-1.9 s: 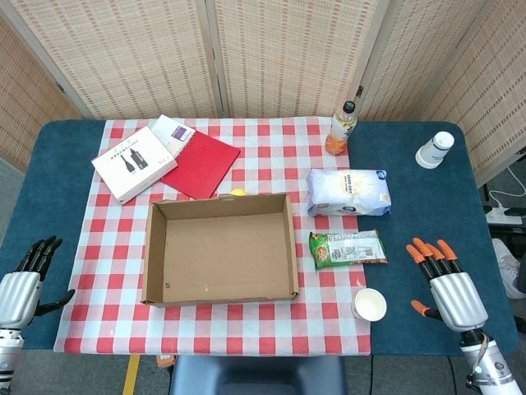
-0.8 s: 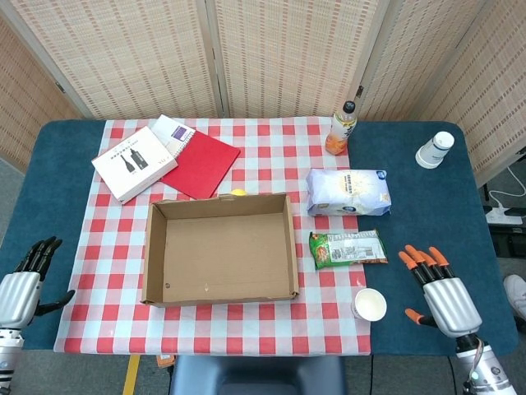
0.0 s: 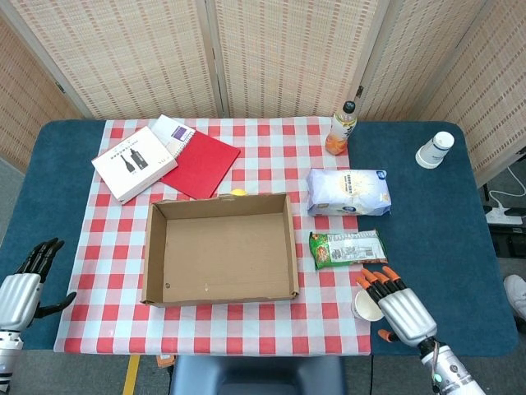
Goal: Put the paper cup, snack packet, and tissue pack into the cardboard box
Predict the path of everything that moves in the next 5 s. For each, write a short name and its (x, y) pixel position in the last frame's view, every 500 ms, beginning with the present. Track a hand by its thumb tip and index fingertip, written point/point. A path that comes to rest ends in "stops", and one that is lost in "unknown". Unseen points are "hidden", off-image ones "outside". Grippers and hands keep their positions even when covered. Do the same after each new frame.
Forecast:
white paper cup: (369, 304) (369, 304) (369, 304) (369, 305) (368, 303) (380, 287) (346, 243) (266, 244) (235, 264) (251, 269) (267, 252)
right robot hand: (380, 332)/(358, 279) (372, 328)/(348, 274) (367, 324)/(349, 286) (364, 323)/(353, 295) (362, 319)/(353, 293) (375, 302)/(367, 272) (342, 259)/(332, 228) (264, 260)/(249, 231) (233, 265)/(206, 225) (279, 249)/(247, 196) (356, 251)/(337, 209)

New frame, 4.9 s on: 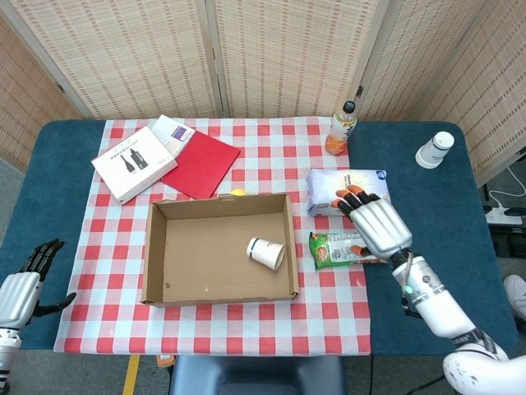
white paper cup: (266, 253) (267, 249) (268, 248) (268, 248) (267, 250) (264, 256) (254, 272) (247, 278) stops
green snack packet: (348, 249) (348, 249) (348, 249) (348, 249) (349, 250) (350, 251) (348, 250) (314, 237) (249, 230) (213, 251) (214, 263)
left robot hand: (76, 294)/(63, 242) (75, 294)/(63, 242) (73, 293)/(60, 241) (72, 293)/(60, 241) (71, 292)/(59, 240) (70, 291)/(57, 239) (71, 292)/(58, 240) (71, 292)/(58, 240) (69, 292)/(55, 240) stops
right robot hand: (353, 248)/(333, 204) (368, 263)/(354, 228) (367, 272)/(353, 233) (361, 272)/(345, 230) (358, 270)/(346, 235) (357, 267)/(350, 242) (357, 263)/(352, 241) (327, 252)/(319, 228) (264, 240)/(249, 215) (233, 241)/(210, 205) (291, 224)/(264, 172)

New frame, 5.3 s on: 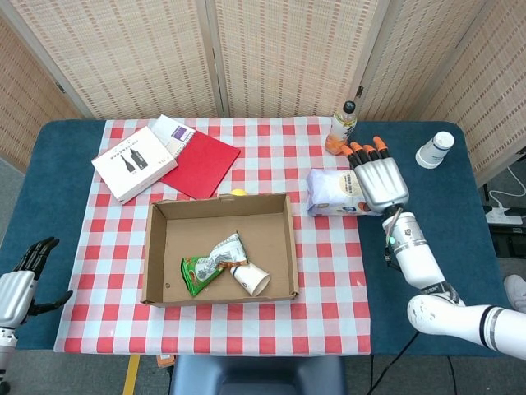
pale blue tissue pack: (348, 193) (348, 193) (348, 193) (348, 193) (348, 194) (355, 185) (307, 180) (237, 210) (214, 237) (216, 239) (224, 229)
left robot hand: (71, 292)/(58, 240) (73, 293)/(60, 241) (71, 291)/(58, 239) (69, 290)/(54, 239) (69, 290)/(54, 239) (68, 290)/(53, 239) (69, 290)/(54, 239) (66, 290)/(51, 239) stops
right robot hand: (360, 205)/(343, 148) (375, 211)/(362, 158) (359, 212)/(346, 162) (351, 213)/(338, 167) (348, 211)/(339, 174) (353, 202)/(346, 164) (311, 202)/(294, 157) (250, 232)/(222, 188) (229, 258)/(198, 216) (225, 259)/(194, 214) (252, 242)/(216, 190)

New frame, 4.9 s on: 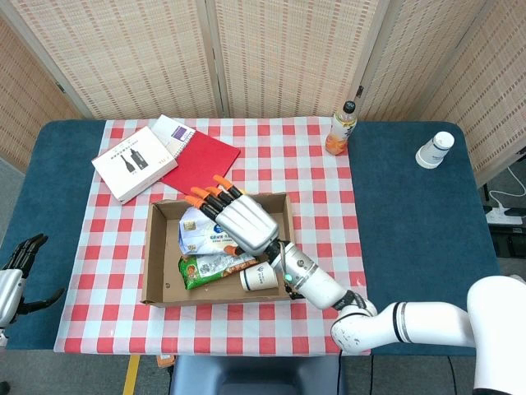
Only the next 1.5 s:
right robot hand: (226, 249)/(187, 198) (356, 214)/(336, 156) (431, 263)/(429, 207) (434, 275)/(432, 220)

